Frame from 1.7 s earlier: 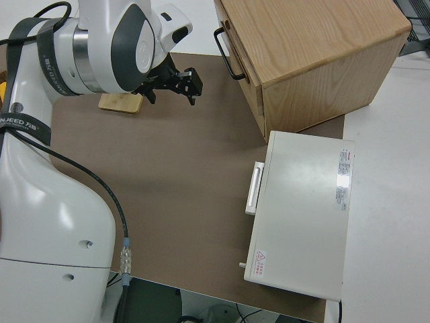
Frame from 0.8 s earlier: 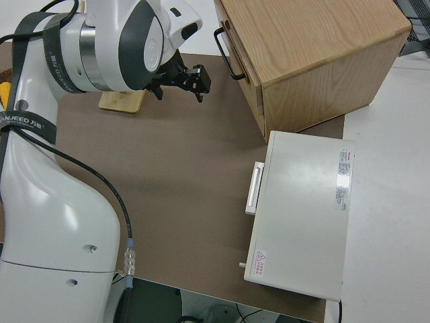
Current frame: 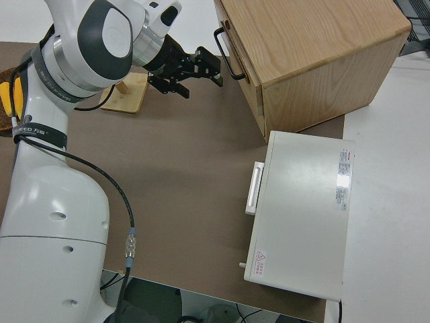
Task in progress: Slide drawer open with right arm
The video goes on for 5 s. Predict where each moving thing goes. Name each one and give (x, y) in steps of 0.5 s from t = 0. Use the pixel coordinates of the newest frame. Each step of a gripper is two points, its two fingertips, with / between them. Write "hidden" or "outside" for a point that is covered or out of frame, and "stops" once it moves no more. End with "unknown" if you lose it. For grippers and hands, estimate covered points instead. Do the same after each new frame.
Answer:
wooden drawer with black handle: (294, 38) (294, 38) (294, 38) (294, 38) (294, 38) (294, 38) (294, 38) (294, 38) (291, 39) (281, 43) (263, 50)
robot's right gripper: (222, 84)/(191, 95) (225, 56)/(202, 77) (227, 40)/(212, 67) (220, 34)/(214, 61) (221, 29)/(221, 57) (222, 32)/(224, 57) (223, 34)/(228, 57) (228, 46)/(230, 53) (226, 47)/(228, 52) (217, 50)/(219, 55) (203, 56)/(205, 60)

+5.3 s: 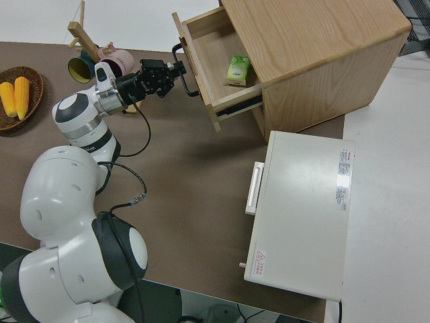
wooden drawer with black handle: (251, 55) (237, 60) (222, 66) (209, 70) (201, 73) stops
small green carton: (239, 71) (224, 76) (210, 82) (198, 87) (191, 90) stops
robot's right gripper: (185, 63)/(187, 68) (169, 70)/(171, 74) (154, 76)/(157, 80) (141, 81)/(144, 85) (135, 84)/(137, 88) (134, 83)/(138, 89) (119, 72)/(132, 92) (115, 80)/(125, 98) (111, 86)/(113, 103) (109, 88)/(106, 103) (115, 88)/(105, 101)

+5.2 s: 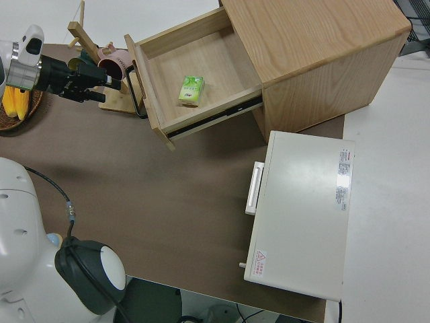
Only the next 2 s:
robot's right gripper: (121, 87)/(106, 99) (138, 84)/(112, 90) (165, 83)/(131, 84) (180, 98)/(144, 95) (192, 107)/(155, 106)

